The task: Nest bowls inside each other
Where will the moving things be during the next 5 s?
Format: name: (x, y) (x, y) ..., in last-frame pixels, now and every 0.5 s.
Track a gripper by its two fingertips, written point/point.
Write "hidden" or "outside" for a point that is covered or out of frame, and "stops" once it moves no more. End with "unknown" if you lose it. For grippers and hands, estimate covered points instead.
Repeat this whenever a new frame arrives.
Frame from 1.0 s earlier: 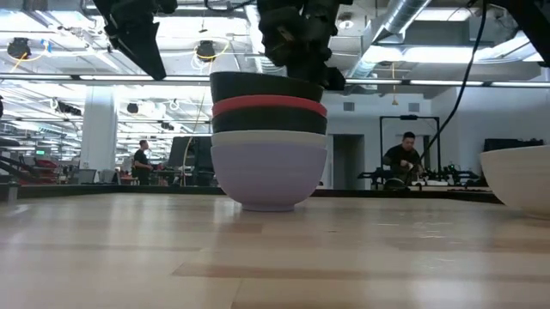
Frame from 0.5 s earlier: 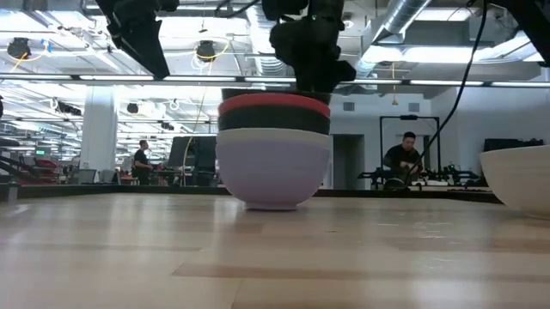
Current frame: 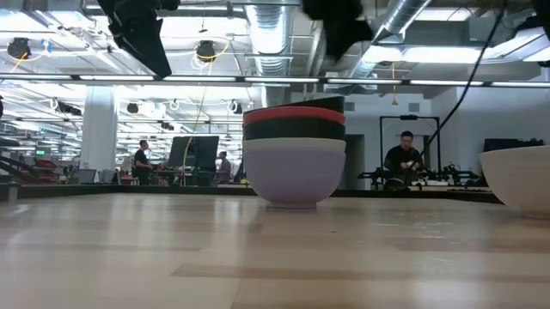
cream bowl: (541, 181) (541, 181) (541, 181) (541, 181) (528, 178) (463, 162) (379, 122) (294, 82) (299, 98) (297, 97) (294, 103)
robot's left gripper: (166, 74)/(169, 73) (167, 73)/(170, 71) (205, 44)/(208, 35) (211, 38)/(216, 28) (204, 47)/(208, 38) (195, 56)/(198, 49) (196, 55)/(200, 49) (192, 59)/(196, 53) stops
robot's right gripper: (324, 63)/(333, 69) (447, 110)/(454, 109) (526, 143)/(526, 146) (533, 151)/(540, 152) (522, 178)/(528, 178) (484, 163)/(485, 164) (371, 66)/(371, 67) (320, 110)/(321, 111) (325, 109)/(326, 110) (324, 110)/(327, 112) (318, 100)/(327, 108)

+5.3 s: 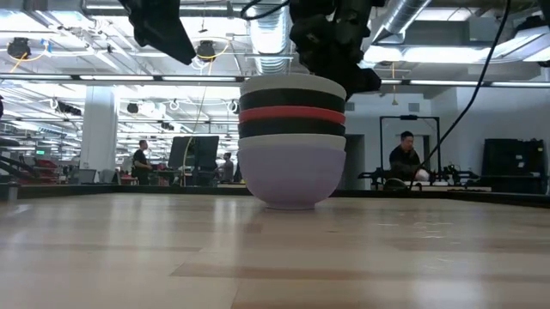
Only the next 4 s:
robot's left gripper: (191, 60)/(194, 54) (214, 21)/(217, 11) outside outside (143, 13)/(140, 2) (151, 95)/(147, 95) (148, 103)/(143, 105) stops
robot's right gripper: (321, 105)/(334, 115) (322, 56)/(334, 65) outside outside (426, 15)/(430, 26) (416, 105)/(420, 111) stops

